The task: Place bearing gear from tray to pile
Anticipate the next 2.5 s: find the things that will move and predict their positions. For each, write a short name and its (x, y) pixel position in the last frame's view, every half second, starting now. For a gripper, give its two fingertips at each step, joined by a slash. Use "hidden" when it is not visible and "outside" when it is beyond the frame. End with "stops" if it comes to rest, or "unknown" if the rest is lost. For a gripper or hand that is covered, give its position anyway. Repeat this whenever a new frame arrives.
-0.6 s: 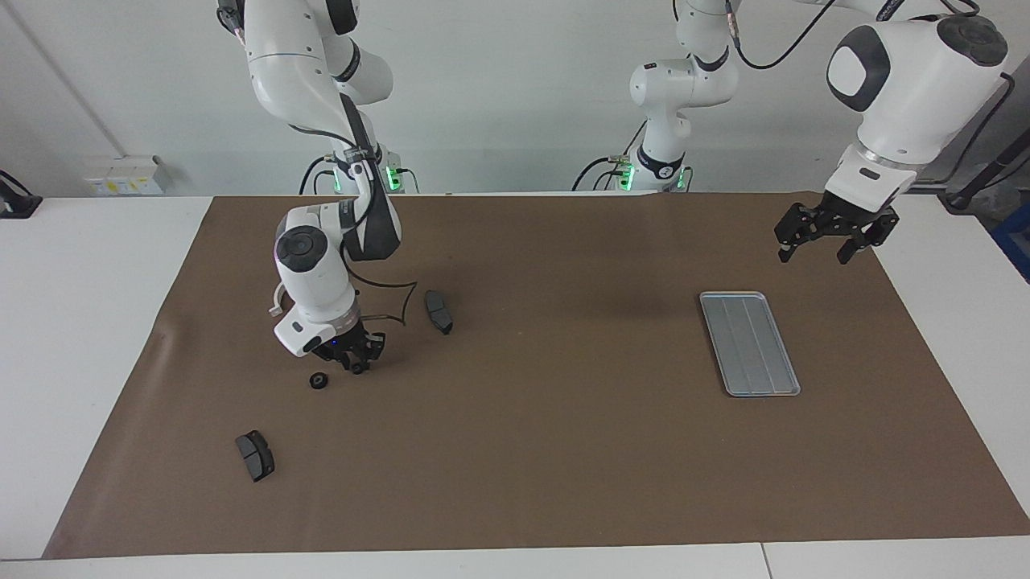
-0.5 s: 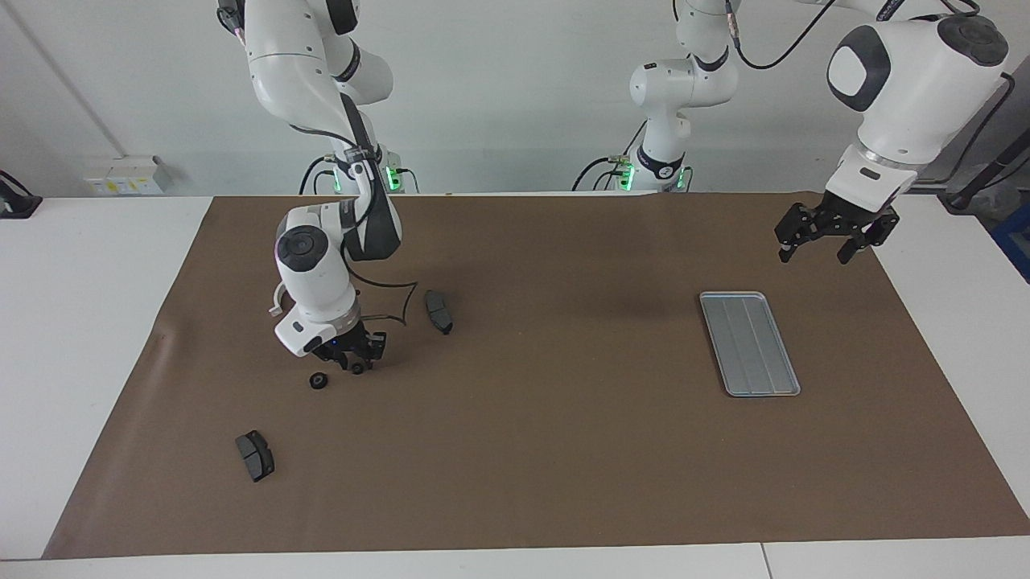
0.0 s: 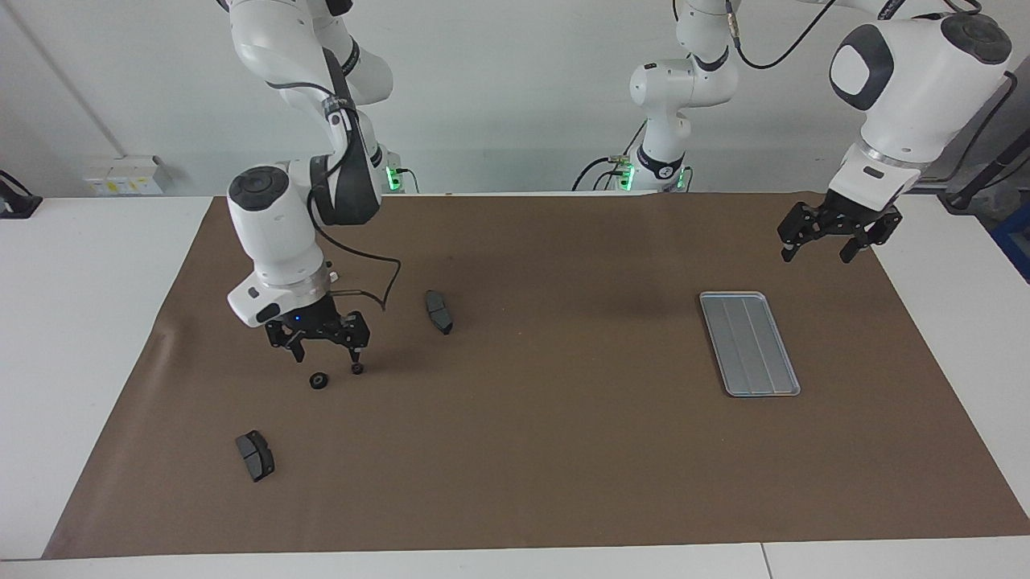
robot's right gripper: (303, 358)/(354, 358) (247, 296)/(302, 301) (211, 215)/(269, 222) (204, 198)/(263, 205) stops

